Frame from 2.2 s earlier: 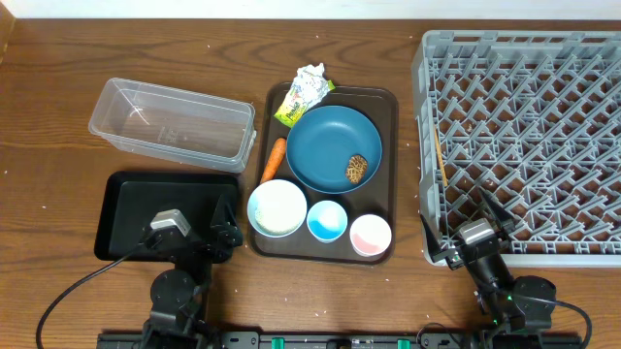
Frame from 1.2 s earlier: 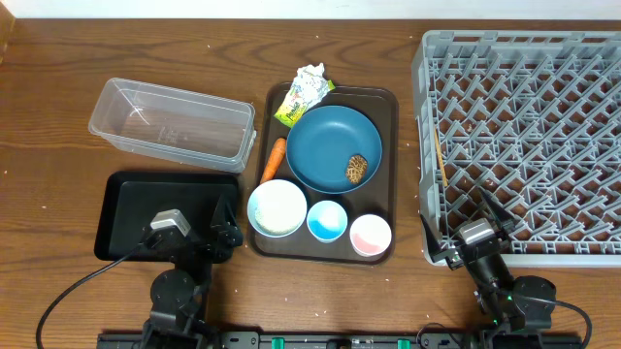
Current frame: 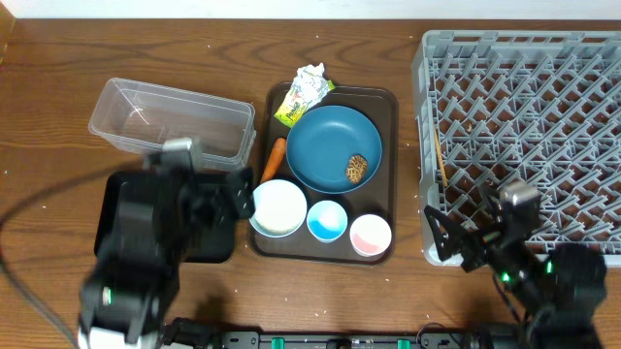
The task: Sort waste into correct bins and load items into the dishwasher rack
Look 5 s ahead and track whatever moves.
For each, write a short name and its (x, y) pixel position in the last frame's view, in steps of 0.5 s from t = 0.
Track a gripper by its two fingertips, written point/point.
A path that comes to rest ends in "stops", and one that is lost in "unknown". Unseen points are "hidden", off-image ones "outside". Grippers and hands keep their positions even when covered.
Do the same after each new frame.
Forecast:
light blue cup: (327, 221) (327, 221) (327, 221) (327, 221) (327, 221) (329, 211) (334, 180) (342, 166) (353, 178) (370, 181) (437, 157)
left gripper: (246, 170)/(189, 165) (307, 199)/(303, 170) (327, 218)/(315, 198) (329, 219)/(313, 211) (326, 216)/(311, 211) (324, 208)/(314, 203) (321, 178)/(316, 171) (323, 163)/(321, 155) (333, 170)/(331, 163) (334, 169)/(333, 162) (309, 147)/(308, 142)
right gripper: (426, 207)/(482, 184) (411, 189)/(460, 174) (416, 183)/(462, 178) (416, 184)/(463, 179) (416, 185)/(463, 179) (414, 186)/(458, 177) (405, 192)/(432, 164) (394, 199)/(411, 160) (382, 208)/(400, 166) (380, 208)/(398, 167) (438, 177)/(464, 154)

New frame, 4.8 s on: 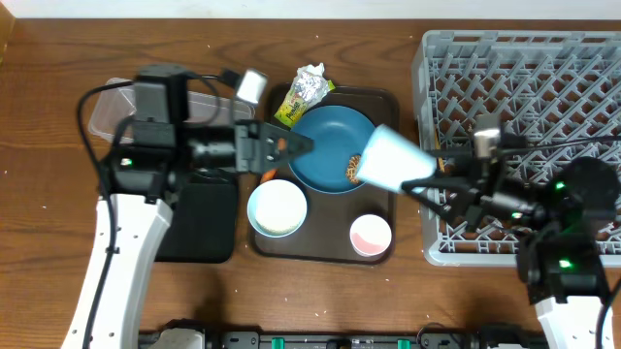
light blue cup: (394, 161) (501, 151) (541, 164) (564, 181) (552, 191) (544, 198) (542, 201) (540, 203) (540, 203) (540, 203) hidden
pink cup: (370, 235) (370, 235) (370, 235) (370, 235) (370, 235) (370, 235) (370, 235) (370, 235) (358, 209) (341, 171) (342, 166)
left gripper: (313, 146)/(312, 142) (302, 148)/(302, 143) (300, 149)/(300, 144) (300, 150)/(300, 145) (299, 151)/(299, 146) (306, 168)/(305, 160) (325, 209)/(319, 192) (350, 231)/(337, 218) (345, 208)/(333, 200) (323, 170)/(318, 163) (323, 164)/(321, 157)
right gripper: (402, 186)/(423, 153) (493, 164)/(526, 155) (526, 172)/(561, 164) (543, 188)/(580, 174) (538, 190)/(572, 172) (533, 187)/(567, 168) (529, 175)/(565, 160) (524, 169)/(560, 158) (509, 173)/(546, 163) (490, 179)/(529, 169) (452, 187)/(487, 168)

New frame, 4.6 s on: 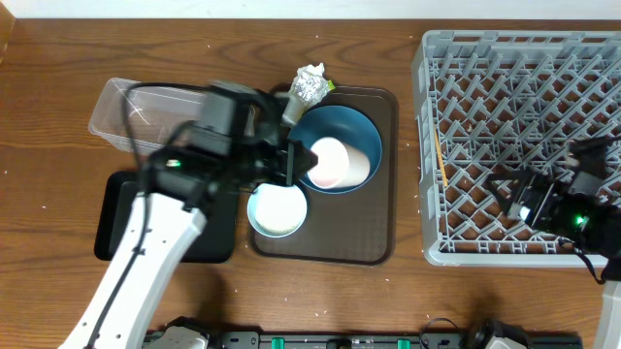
pink cup: (338, 163) (343, 167) (349, 171) (354, 175) (466, 162) (569, 136) (575, 131) (581, 127) stops
left gripper: (318, 163)/(315, 155) (325, 164)/(322, 157) (331, 166)/(330, 159) (338, 168)/(337, 161) (340, 168)/(340, 163) (336, 167)/(336, 162) (327, 164)/(327, 158) (313, 159)/(310, 152) (314, 150)/(303, 142) (318, 145)/(300, 139) (310, 171)/(293, 163)
right gripper: (486, 180)/(526, 171) (443, 189)/(477, 167) (400, 198)/(429, 164) (357, 207)/(380, 161) (468, 182)/(475, 156) (536, 159)/(574, 145) (526, 155)/(566, 142) (511, 151)/(551, 141) (488, 156)/(529, 148) (484, 161)/(526, 152) (484, 167)/(526, 157)

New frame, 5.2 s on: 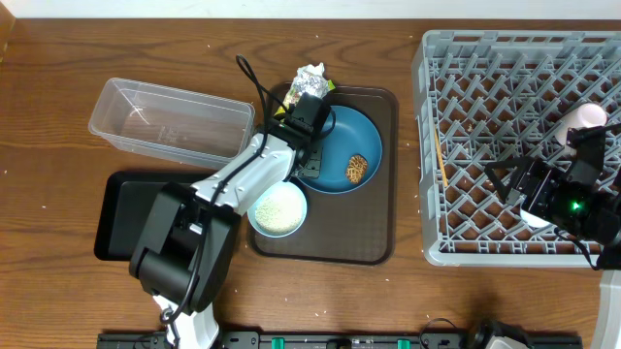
dark blue plate: (334, 149) (347, 167) (250, 173) (161, 176) (153, 175) (152, 174) (322, 149) (358, 168) (405, 168) (508, 112) (562, 90)
brown food scrap: (356, 169) (366, 182) hidden hidden hidden hidden hidden hidden (223, 197) (223, 197) hidden
left gripper: (309, 176)/(291, 170) (310, 174)/(298, 171) (229, 189)/(220, 182) (153, 200)/(146, 192) (134, 184)/(131, 177) (131, 176)/(129, 171) (342, 170)/(336, 163) (345, 186)/(339, 179) (349, 187)/(333, 179) (347, 166)/(304, 155) (337, 170)/(290, 160)
right gripper: (485, 168)/(527, 158) (486, 168)/(528, 159) (486, 168)/(528, 160) (486, 169)/(528, 160) (486, 169)/(528, 160) (486, 169)/(528, 160) (460, 164)/(500, 157) (436, 166)/(456, 160) (443, 166)/(449, 159) (523, 139)/(527, 130) (579, 91)/(578, 81)

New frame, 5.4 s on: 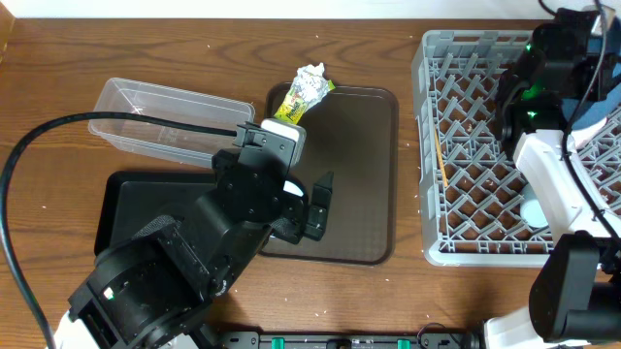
dark blue plate: (594, 78) (590, 80) (582, 82) (572, 83) (567, 84) (570, 85) (574, 90) (564, 93) (556, 93) stops
left gripper: (330, 173)/(281, 165) (330, 174)/(281, 165) (329, 175)/(281, 166) (328, 176)/(280, 167) (327, 178)/(279, 168) (327, 179)/(280, 169) (329, 179)/(283, 169) (328, 180)/(281, 170) (312, 187)/(260, 178) (296, 190)/(242, 180) (307, 127)/(265, 122)
right gripper: (619, 56)/(615, 47) (619, 57)/(615, 48) (611, 52)/(605, 45) (597, 48)/(591, 42) (590, 45)/(583, 40) (592, 47)/(585, 41) (596, 51)/(589, 46) (600, 43)/(576, 36) (577, 39)/(544, 35) (388, 132)/(383, 98) (411, 141)/(424, 122)

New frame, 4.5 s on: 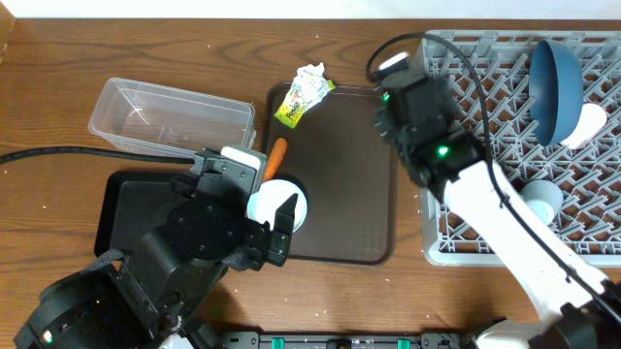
yellow-green foil wrapper: (303, 101) (303, 101) (303, 101) hidden (303, 118) (272, 123) (240, 129) (207, 134) stops
left gripper: (295, 194)/(241, 184) (307, 131)/(264, 126) (317, 95)/(284, 90) (324, 111)/(298, 100) (310, 113)/(300, 108) (313, 110)/(300, 103) (317, 105)/(299, 97) (321, 101)/(299, 92) (316, 100)/(302, 93) (308, 101)/(299, 96) (258, 111)/(240, 107)
right gripper: (386, 131)/(380, 97) (409, 141)/(421, 120) (431, 152)/(454, 139) (450, 164)/(471, 150) stops

